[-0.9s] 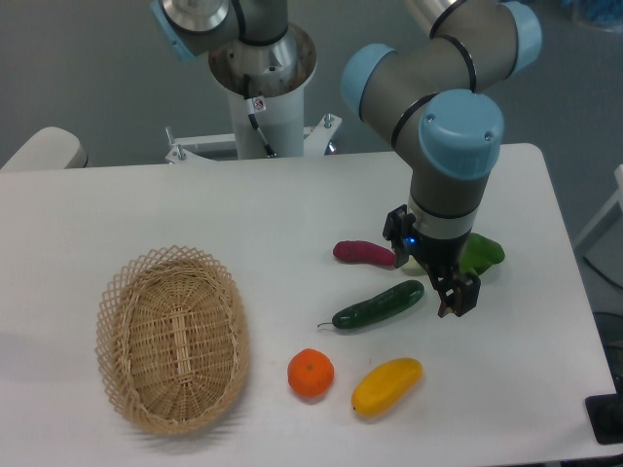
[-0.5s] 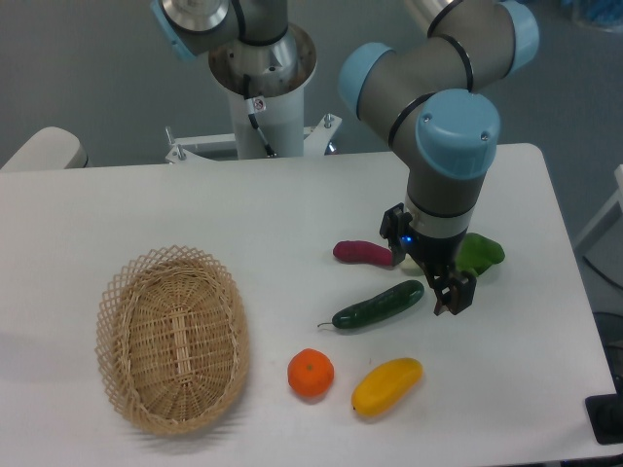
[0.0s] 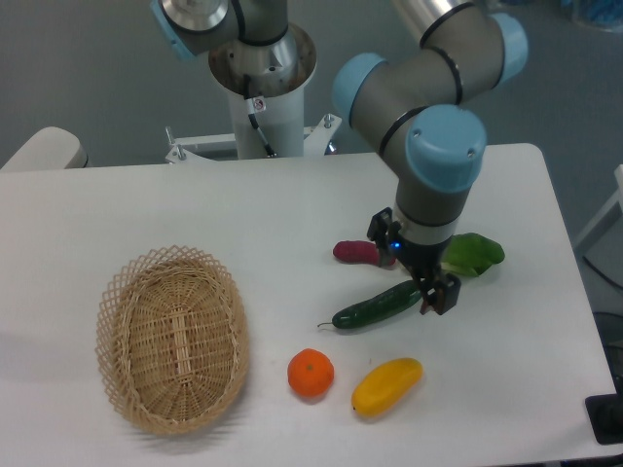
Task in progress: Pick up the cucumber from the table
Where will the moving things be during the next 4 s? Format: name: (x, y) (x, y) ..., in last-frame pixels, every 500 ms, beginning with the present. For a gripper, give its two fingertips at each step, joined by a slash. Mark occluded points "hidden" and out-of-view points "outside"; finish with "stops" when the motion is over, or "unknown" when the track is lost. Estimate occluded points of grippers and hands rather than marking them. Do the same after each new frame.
dark green cucumber: (378, 306) (378, 306) (378, 306) (378, 306) (378, 306) (379, 306) (390, 313) (401, 316) (430, 294)
gripper: (426, 306)/(386, 263) (400, 319)/(361, 280) (384, 331)/(353, 291) (378, 328)/(347, 289) (378, 332)/(348, 294) (373, 323)/(361, 308) (384, 329)/(373, 315) (391, 337)/(378, 321) (424, 312)/(410, 297)

